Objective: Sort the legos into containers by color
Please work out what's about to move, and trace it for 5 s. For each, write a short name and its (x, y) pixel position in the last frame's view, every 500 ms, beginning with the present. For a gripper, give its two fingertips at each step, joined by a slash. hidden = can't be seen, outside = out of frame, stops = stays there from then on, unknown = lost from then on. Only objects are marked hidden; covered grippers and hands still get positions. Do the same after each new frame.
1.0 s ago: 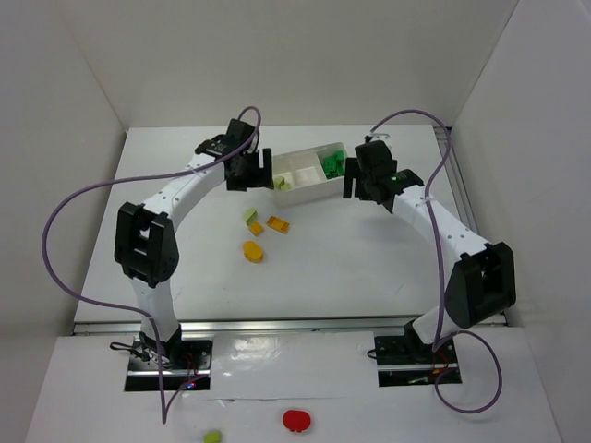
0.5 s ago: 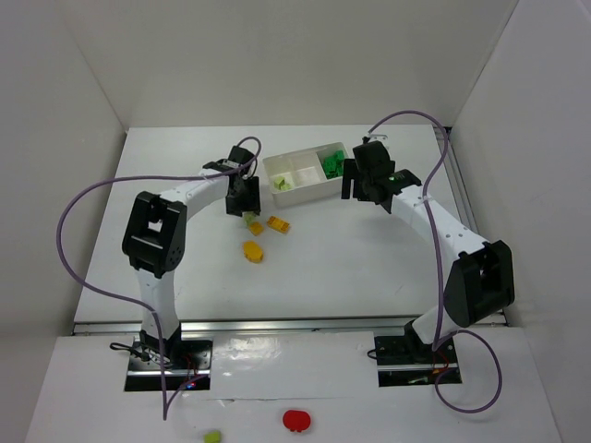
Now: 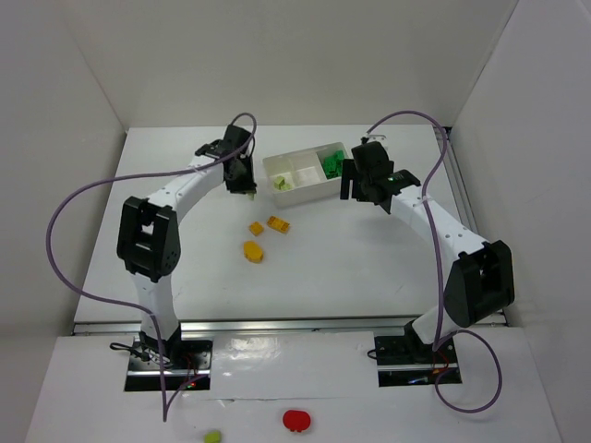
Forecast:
lime green lego brick: (250, 192) (274, 178) stops
small square orange lego: (256, 228) (256, 228) (256, 228) (256, 228) (255, 221) (274, 178) (301, 165) hidden hidden hidden hidden
long orange lego brick: (278, 224) (278, 224) (278, 224) (278, 224) (278, 224) (278, 224) (278, 224) (278, 224) (278, 224) (277, 217) (286, 187)
robot's left gripper: (247, 193)/(253, 192) (274, 158)/(291, 156) (250, 176)/(275, 176) (241, 225)/(264, 227) (249, 228)/(260, 229) (260, 188)/(269, 188) (295, 161)/(303, 161) (271, 173)/(292, 171) (200, 194)/(223, 187) (209, 235)/(235, 226) (227, 248)/(255, 241)
robot's right gripper: (347, 192)/(374, 193) (345, 193)/(372, 194) (340, 193)/(367, 195) (337, 196)/(363, 197) (336, 197)/(362, 198) (317, 206)/(342, 203) (322, 211)/(348, 209) (294, 229)/(317, 221) (275, 233)/(296, 221) (277, 227)/(285, 223) (285, 197)/(295, 192)

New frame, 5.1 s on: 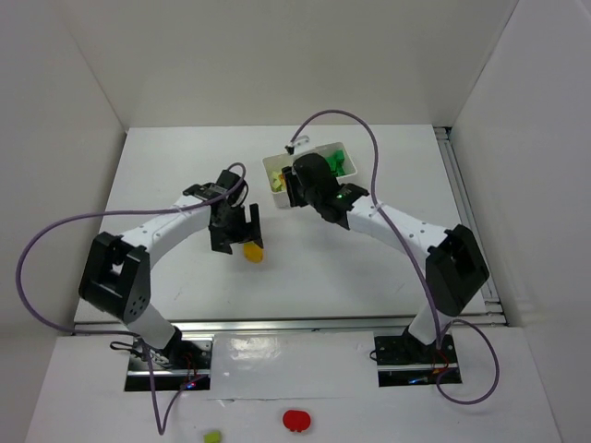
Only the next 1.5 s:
long orange lego brick: (288, 181) (307, 176) stops
rounded yellow-orange lego: (253, 251) (254, 252) (271, 203) (301, 175)
robot's left gripper: (232, 252)/(260, 246) (246, 256)/(262, 252) (261, 210)/(277, 208) (294, 167)/(314, 165)
robot's right gripper: (290, 191)/(300, 187) (302, 172)/(323, 168) (349, 162)/(377, 167) (380, 180)/(408, 188)

